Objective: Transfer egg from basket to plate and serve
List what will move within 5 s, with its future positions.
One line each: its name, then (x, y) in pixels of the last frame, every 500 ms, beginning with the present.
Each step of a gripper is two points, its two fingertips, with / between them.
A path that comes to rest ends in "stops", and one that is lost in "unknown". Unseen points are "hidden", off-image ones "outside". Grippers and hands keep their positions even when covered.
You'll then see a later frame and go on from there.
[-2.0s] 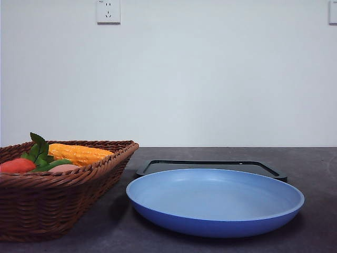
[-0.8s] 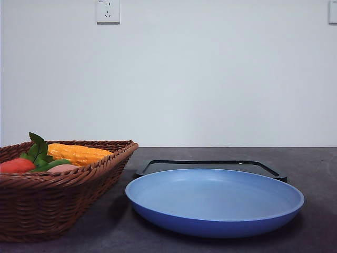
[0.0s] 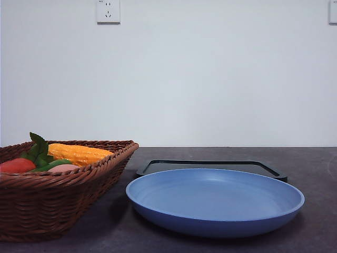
blue plate: (215, 202) (215, 202) (215, 202) (218, 206) (229, 198) (241, 163) (250, 150) (252, 150) (252, 150) (252, 150) (253, 155)
pinkish-brown egg: (63, 179) (63, 179) (63, 179) (63, 179) (63, 179) (63, 179) (63, 179) (60, 179) (57, 179) (51, 167) (86, 154)
robot's left gripper: outside (10, 60)/(28, 36) (24, 53)/(41, 27) (24, 53)/(41, 27) (39, 59)/(58, 31) (68, 112)/(99, 94) (57, 167)/(90, 162) (54, 187)/(76, 187) (61, 185)/(77, 185) (58, 185)/(70, 185) (91, 99)/(102, 96)
robot's right gripper: outside (323, 90)/outside (293, 169)/(310, 179) (282, 197)/(285, 199) (290, 185)/(290, 185) (303, 145)/(303, 145) (313, 136)/(313, 136) (313, 136)/(313, 136) (313, 136)/(313, 136) (313, 136)/(313, 136) (316, 139)/(316, 139)

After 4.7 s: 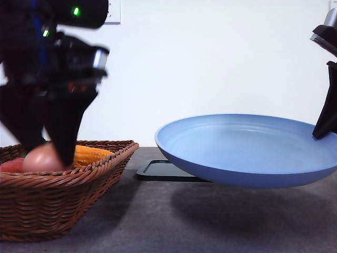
blue plate: (252, 150) (254, 159) (257, 167) (262, 175) (258, 172) (227, 145) (212, 146) (208, 155) (209, 162) stops
pinkish-brown egg: (47, 161) (119, 147) (192, 133) (239, 140) (258, 157) (254, 135) (219, 140) (203, 151) (193, 159) (188, 158) (183, 157)
robot's left gripper: (52, 183)/(64, 184) (120, 69)/(130, 63) (225, 81)/(240, 72) (230, 125)/(258, 114) (232, 123)/(267, 109) outside outside outside outside outside outside
robot's right gripper: (313, 136)/(313, 136) (318, 141)/(318, 141) (317, 150)/(317, 150) (319, 154)/(319, 154) (325, 158)/(325, 158) (295, 142)/(295, 142) (258, 137)/(258, 137) (245, 155)/(245, 155) (249, 159)/(258, 164) (263, 130)/(272, 134) (273, 52)/(273, 52)

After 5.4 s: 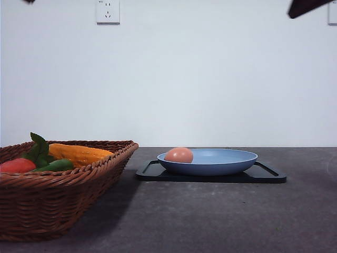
robot's left gripper: outside (31, 30)/(31, 30) (32, 30)/(32, 30) outside outside outside outside stops
robot's right gripper: (285, 13)/(285, 13) (336, 33)/(336, 33) outside outside outside outside outside outside outside outside outside

